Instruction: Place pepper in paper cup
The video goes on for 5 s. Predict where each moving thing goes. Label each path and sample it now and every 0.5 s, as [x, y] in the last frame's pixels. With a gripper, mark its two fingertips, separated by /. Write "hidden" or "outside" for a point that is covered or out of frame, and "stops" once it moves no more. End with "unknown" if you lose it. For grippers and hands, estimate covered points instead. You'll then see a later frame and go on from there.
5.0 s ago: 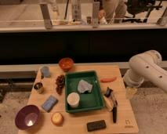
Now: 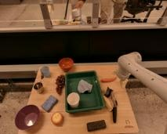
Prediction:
robot's right gripper: [123, 86]/[113, 73] [122, 86]/[113, 73] [122, 86]/[114, 73] [122, 86]/[114, 73] [121, 87]/[114, 74] [121, 87]/[114, 74] [120, 87]/[114, 74] [120, 87]/[113, 74] [119, 86]/[113, 74] stops

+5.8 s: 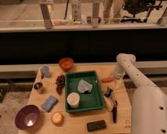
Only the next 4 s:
red pepper: [109, 80] [108, 79] [107, 79] [106, 79] [105, 79] [104, 78] [103, 78] [102, 78] [101, 78]
robot's right gripper: [116, 87]/[109, 76] [114, 86]/[109, 79] [112, 82]/[111, 81] [112, 83]/[112, 82] [112, 82]/[112, 81] [112, 80]/[112, 79] [111, 78]/[111, 77] [108, 77]/[107, 76] [103, 75]/[103, 75]

